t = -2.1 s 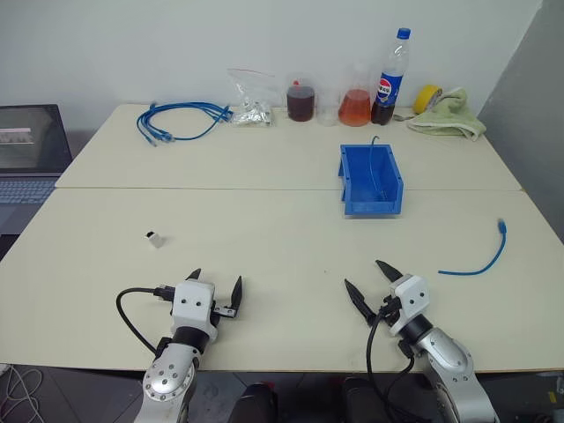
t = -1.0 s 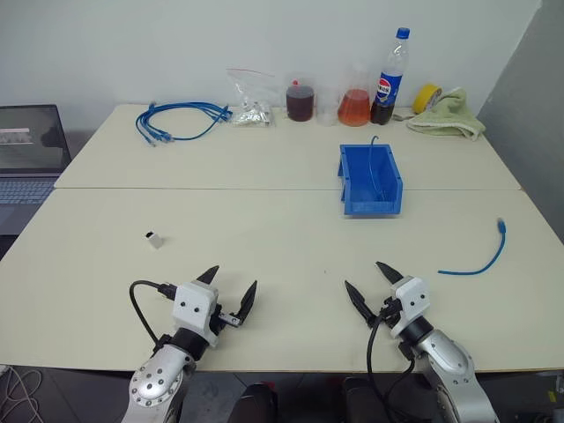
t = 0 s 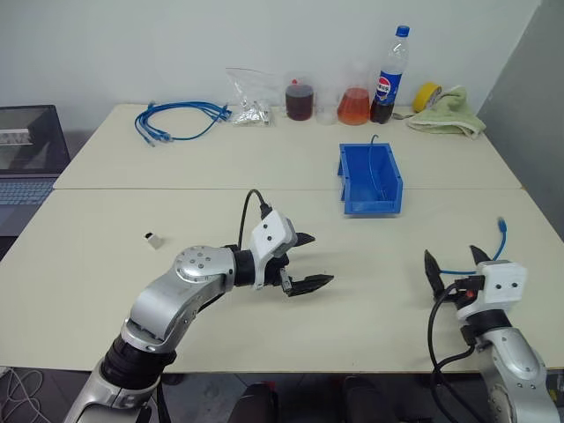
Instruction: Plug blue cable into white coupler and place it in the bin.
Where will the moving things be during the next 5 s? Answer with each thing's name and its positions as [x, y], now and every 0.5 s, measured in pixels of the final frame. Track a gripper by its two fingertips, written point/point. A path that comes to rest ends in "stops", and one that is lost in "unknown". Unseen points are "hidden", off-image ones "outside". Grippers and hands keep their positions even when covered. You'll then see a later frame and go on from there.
short blue network cable: [487, 258] [487, 258] [488, 259] [492, 261] [459, 269] [375, 277] [351, 284] [340, 286] [340, 286] [342, 288] [353, 294]
left gripper: [316, 239]/[334, 277] [330, 241]/[345, 280] [335, 243]/[350, 283] [336, 245]/[351, 286] [303, 261]/[317, 301] [248, 292]/[260, 331] [238, 292]/[252, 329] [245, 291]/[259, 328] [265, 286]/[279, 322] [275, 288]/[283, 307] [289, 303]/[291, 310]
right gripper: [426, 249]/[470, 245] [470, 235]/[512, 239] [481, 241]/[505, 241] [486, 248]/[493, 243] [439, 253]/[442, 248] [343, 269]/[345, 264] [319, 281]/[320, 273] [315, 296]/[313, 266] [327, 307]/[333, 263] [326, 307]/[337, 264] [332, 308]/[344, 265]

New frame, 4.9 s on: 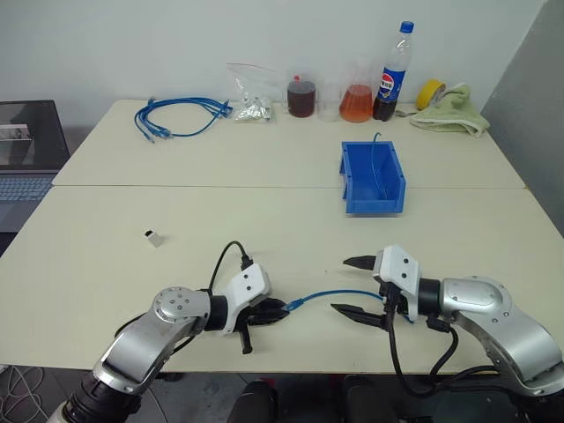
short blue network cable: [352, 296] [357, 286] [364, 260] [370, 258] [375, 259] [379, 257] [385, 257] [382, 258] [383, 256] [393, 252] [400, 250]
left gripper: [287, 305]/[290, 312] [293, 296]/[295, 303] [295, 276]/[298, 283] [297, 277]/[300, 284] [300, 280]/[302, 287] [300, 281]/[302, 289] [305, 280]/[308, 286] [303, 282]/[306, 292] [300, 280]/[305, 299] [291, 276]/[301, 312] [267, 272]/[283, 305]
right gripper: [330, 304]/[343, 262] [337, 324]/[347, 278] [327, 323]/[340, 286] [319, 307]/[332, 277] [311, 293]/[322, 270] [304, 289]/[315, 264] [304, 281]/[309, 268] [304, 277]/[307, 270] [306, 276]/[308, 269] [314, 271]/[317, 264] [320, 270]/[324, 263]

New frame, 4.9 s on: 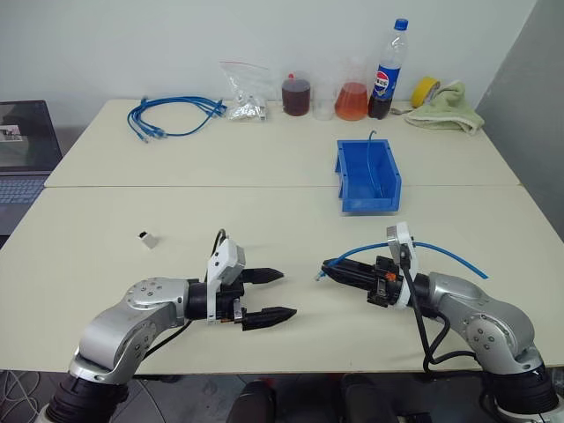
short blue network cable: [401, 249] [396, 255] [388, 254] [387, 254] [386, 254] [386, 254] [387, 255] [392, 257] [394, 256] stops
white coupler: [148, 240] [152, 237] [147, 239] [145, 240] [145, 240] [146, 240] [149, 240] [175, 253] [219, 254] [234, 254] [234, 254]
left gripper: [285, 275]/[297, 311] [196, 260]/[228, 278] [127, 256]/[167, 265] [121, 250]/[159, 258] [131, 243]/[165, 253] [139, 237]/[168, 246] [148, 234]/[166, 240] [176, 247]/[190, 251] [218, 247]/[232, 249] [230, 248]/[246, 249] [231, 248]/[247, 249]
right gripper: [321, 268]/[324, 261] [318, 278]/[321, 271] [313, 280]/[316, 273] [312, 280]/[314, 273] [311, 280]/[314, 273] [311, 280]/[314, 273] [312, 280]/[314, 273] [315, 284]/[318, 277] stops

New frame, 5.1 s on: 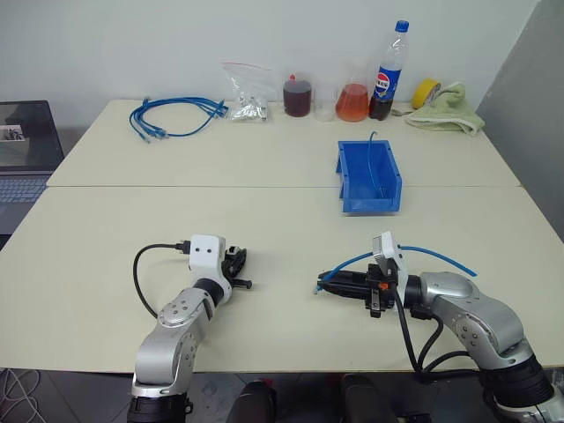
white coupler: [234, 254] [236, 253] [236, 253] [236, 253] [236, 253] [236, 253] [234, 253] [234, 253] [235, 252] [242, 258] [265, 277]
left gripper: [231, 248]/[247, 249] [220, 245]/[262, 249] [221, 248]/[260, 256] [221, 252]/[258, 263] [210, 256]/[239, 278] [204, 240]/[223, 269] [221, 241]/[230, 274] [233, 235]/[240, 268] [238, 244]/[243, 265] [245, 252]/[250, 268] [268, 271]/[274, 287]

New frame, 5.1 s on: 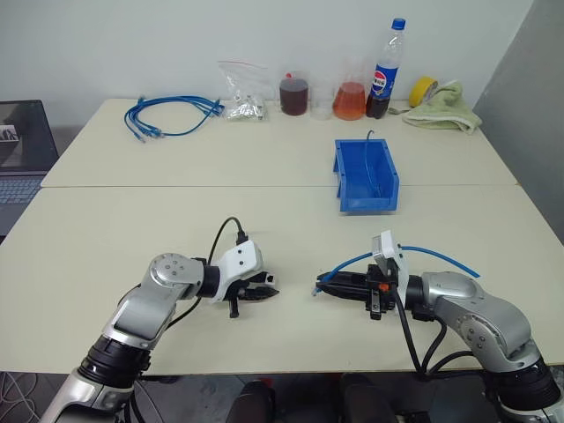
short blue network cable: [395, 254] [368, 247] [339, 241] [334, 242] [330, 241] [323, 243] [319, 247] [325, 241] [365, 212] [423, 163] [418, 143]
white coupler: [271, 282] [273, 282] [274, 281] [274, 281] [273, 281] [272, 283] [269, 285] [270, 285] [300, 251] [351, 197] [364, 183]
left gripper: [273, 276]/[279, 292] [275, 276]/[282, 292] [276, 276]/[282, 292] [276, 276]/[282, 292] [275, 276]/[282, 292] [274, 276]/[281, 292] [270, 279]/[278, 295] [265, 277]/[274, 299] [268, 249]/[282, 278] [288, 208]/[309, 233] [309, 195]/[332, 219]
right gripper: [316, 285]/[317, 277] [295, 276]/[297, 268] [274, 270]/[277, 262] [271, 272]/[274, 264] [270, 275]/[272, 267] [266, 278]/[269, 269] [264, 280]/[267, 272] [267, 275]/[269, 267] [298, 240]/[301, 232] [351, 185]/[355, 180] [367, 162]/[376, 156]

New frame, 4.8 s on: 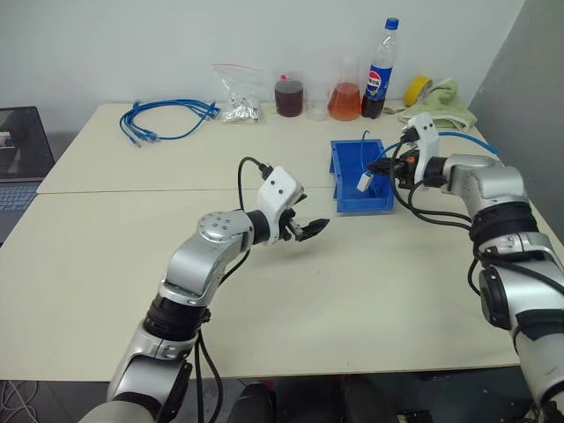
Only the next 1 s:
short blue network cable: [427, 140] [403, 149] [379, 157]
right gripper: [367, 167]/[371, 162] [368, 154]/[383, 146] [369, 140]/[396, 129]

